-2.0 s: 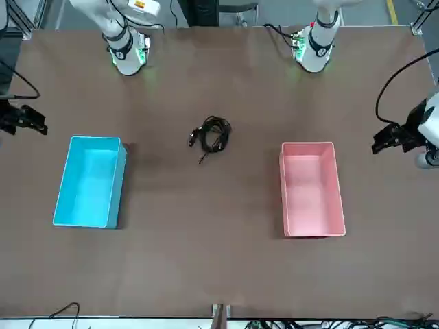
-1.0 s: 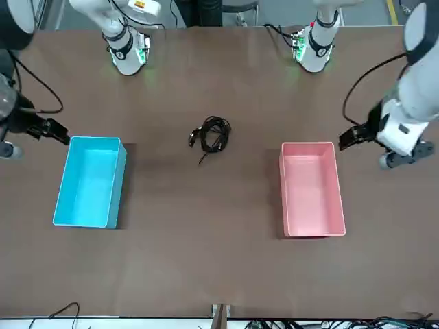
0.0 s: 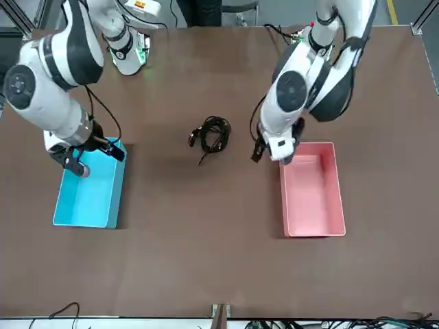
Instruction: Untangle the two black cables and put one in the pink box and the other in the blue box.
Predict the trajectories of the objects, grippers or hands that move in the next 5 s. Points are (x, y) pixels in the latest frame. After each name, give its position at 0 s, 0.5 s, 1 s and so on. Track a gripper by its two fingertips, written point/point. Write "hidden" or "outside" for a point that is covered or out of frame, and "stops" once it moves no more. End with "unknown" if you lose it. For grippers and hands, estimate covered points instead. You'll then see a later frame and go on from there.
large coiled black cable: (214, 136) (214, 136) (214, 136) (214, 136) (214, 137) (212, 140) (212, 143) (203, 134) (193, 121) (193, 124) (193, 125)
small black cable with plug: (208, 132) (208, 132) (208, 132) (208, 132) (207, 133) (205, 137) (205, 142) (195, 133) (185, 119) (185, 122) (184, 123)
left gripper: (124, 155)/(121, 161) (134, 157)/(132, 163) (141, 157)/(139, 163) (141, 157)/(139, 163) (142, 157)/(139, 163) (144, 156)/(140, 163) (146, 157)/(143, 163) (159, 152)/(155, 158) (172, 145)/(168, 151) (178, 137)/(174, 143) (180, 132)/(176, 138)
right gripper: (252, 158)/(257, 162) (237, 170)/(244, 171) (213, 155)/(219, 156) (211, 159)/(217, 159) (209, 160)/(214, 160) (209, 160)/(214, 160) (210, 163)/(215, 163) (202, 154)/(208, 154) (193, 138)/(199, 138) (195, 145)/(202, 145) (197, 147)/(204, 147)

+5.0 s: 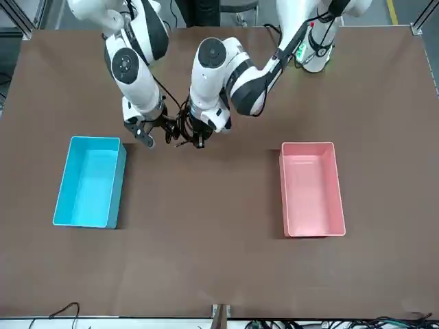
large coiled black cable: (193, 125) (193, 125) (193, 125) (205, 136) (220, 149) (272, 160) (298, 163) (308, 173) (305, 192) stops
small black cable with plug: (184, 123) (182, 121) (180, 118) (148, 119) (109, 120) (62, 141) (77, 166) (86, 180) (86, 187) (81, 196) (78, 196)
left gripper: (180, 132)/(176, 138) (180, 124)/(176, 131) (179, 120)/(175, 127) (142, 123)/(138, 130) (96, 128)/(93, 136) (47, 151)/(45, 158) (65, 178)/(63, 185) (77, 192)/(75, 198) (80, 193)/(78, 200) (85, 194)/(83, 202) (89, 194)/(87, 202)
right gripper: (197, 147)/(204, 147) (197, 147)/(204, 147) (197, 147)/(204, 147) (208, 161)/(215, 161) (222, 178)/(229, 178) (272, 196)/(279, 197) (298, 199)/(304, 201) (310, 204)/(317, 206) (310, 206)/(320, 210) (332, 194)/(340, 199) (350, 163)/(356, 170)

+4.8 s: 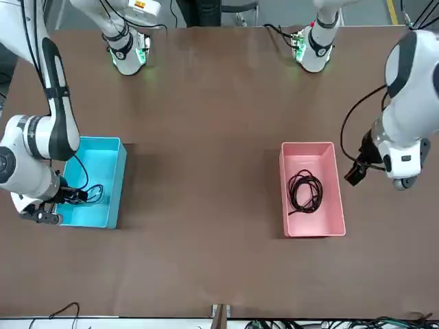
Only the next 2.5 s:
left gripper: (88, 194)/(86, 202) (90, 194)/(88, 202) (97, 190)/(95, 199) (78, 151)/(76, 162) (61, 118)/(59, 129) (51, 107)/(49, 117)
right gripper: (345, 178)/(353, 185) (357, 139)/(359, 148) (348, 113)/(350, 125) (344, 115)/(347, 127) (341, 116)/(343, 129) (340, 117)/(342, 130)

